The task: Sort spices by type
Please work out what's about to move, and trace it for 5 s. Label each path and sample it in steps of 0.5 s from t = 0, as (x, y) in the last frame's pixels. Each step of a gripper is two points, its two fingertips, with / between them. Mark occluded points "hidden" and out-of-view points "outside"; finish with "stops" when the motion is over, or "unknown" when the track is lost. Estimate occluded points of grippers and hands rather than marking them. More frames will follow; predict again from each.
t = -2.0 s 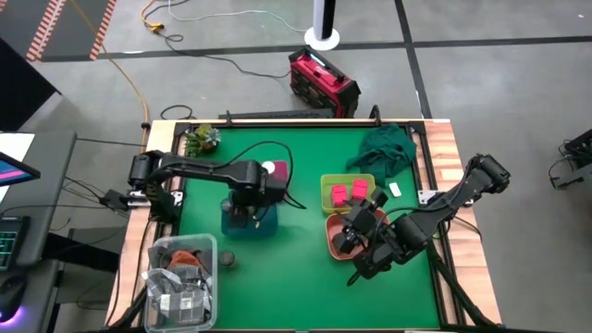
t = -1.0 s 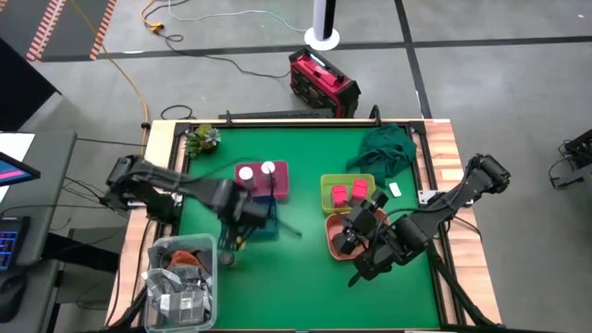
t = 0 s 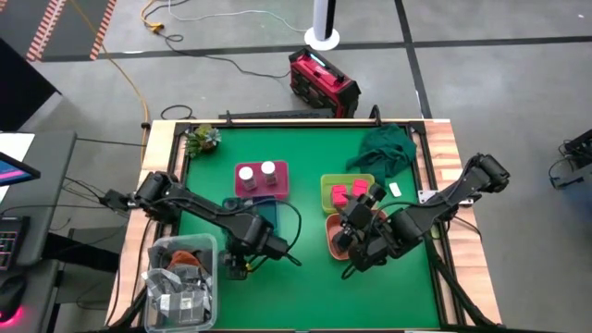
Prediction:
spice jar with black lid: (228, 261) (228, 261) (229, 260) (230, 259) hidden hidden (258, 216) (256, 216) (255, 217) (258, 215) (263, 212)
robot's left gripper: (229, 247)/(228, 265) (229, 249)/(227, 266) (226, 251)/(223, 267) (226, 253)/(224, 265) (239, 252)/(237, 265) (246, 232)/(245, 244) (250, 212)/(250, 223) (241, 209)/(241, 221) (243, 210)/(243, 222) (248, 206)/(247, 218) (265, 199)/(265, 211)
robot's right gripper: (334, 204)/(342, 194) (334, 201)/(342, 190) (335, 203)/(342, 193) (336, 205)/(344, 194) (336, 204)/(344, 193) (336, 205)/(344, 194) (336, 205)/(344, 194) (349, 213)/(357, 202) stops

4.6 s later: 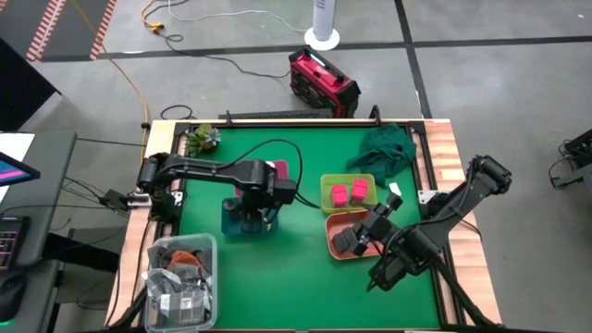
spice jar with black lid: (258, 215) (264, 211) (269, 207) (265, 205) (259, 208) (271, 210) (278, 214) (280, 216) (280, 216) (279, 220) (284, 215)
robot's left gripper: (248, 206)/(248, 218) (269, 197)/(268, 209) (269, 197)/(269, 210) (262, 201)/(262, 214) (254, 202)/(254, 214) (261, 207)/(264, 219) (271, 211)/(274, 222) (273, 212)/(277, 222) (271, 212)/(275, 223) (277, 200)/(278, 219) (289, 178)/(290, 202)
robot's right gripper: (347, 212)/(356, 201) (349, 215)/(357, 203) (321, 215)/(329, 204) (294, 229)/(301, 215) (280, 224)/(286, 208) (276, 226)/(281, 210) (273, 230)/(280, 206) (268, 226)/(276, 206) (269, 223)/(274, 210) (271, 223)/(275, 210) (283, 221)/(288, 209)

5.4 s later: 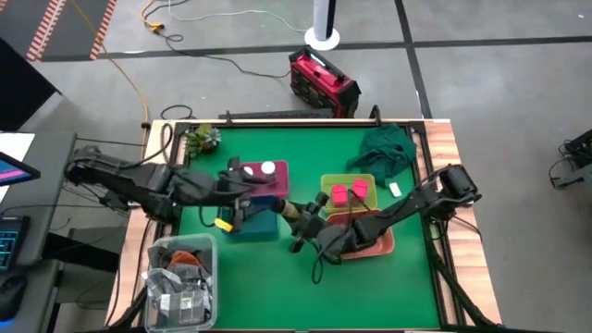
spice jar with black lid: (286, 209) (283, 208) (283, 206) (283, 204) (281, 205) (280, 203) (263, 203) (264, 207) (266, 212) (267, 216) (267, 217)
robot's left gripper: (270, 184)/(271, 208) (269, 185)/(271, 208) (273, 187)/(275, 213) (278, 184)/(281, 214) (281, 186)/(283, 209) (281, 192)/(283, 207) (269, 190)/(272, 205) (264, 194)/(269, 206) (269, 203)/(273, 215) stops
robot's right gripper: (282, 213)/(289, 202) (277, 213)/(283, 200) (277, 209)/(284, 196) (277, 209)/(284, 196) (275, 213)/(282, 199) (273, 219)/(283, 196) (297, 223)/(307, 199) (299, 223)/(309, 199) (299, 223)/(309, 199) (300, 226)/(309, 201) (300, 228)/(310, 203)

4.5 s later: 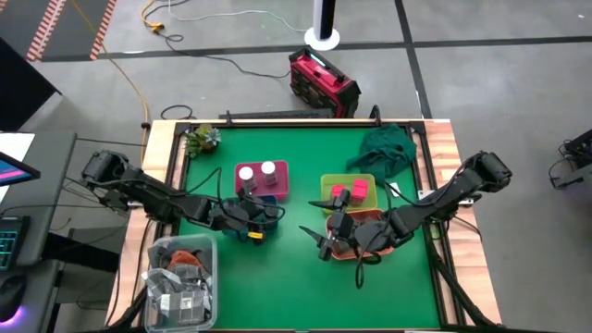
robot's left gripper: (274, 206)/(278, 218) (269, 205)/(274, 217) (269, 204)/(275, 220) (260, 192)/(267, 211) (255, 209)/(257, 229) (256, 191)/(258, 210) (241, 190)/(243, 205) (236, 211)/(231, 226) stops
robot's right gripper: (300, 226)/(309, 201) (300, 228)/(310, 203) (300, 228)/(310, 203) (302, 229)/(311, 204) (319, 213)/(327, 191) (334, 191)/(341, 172) (359, 180)/(366, 163) (377, 181)/(380, 165) stops

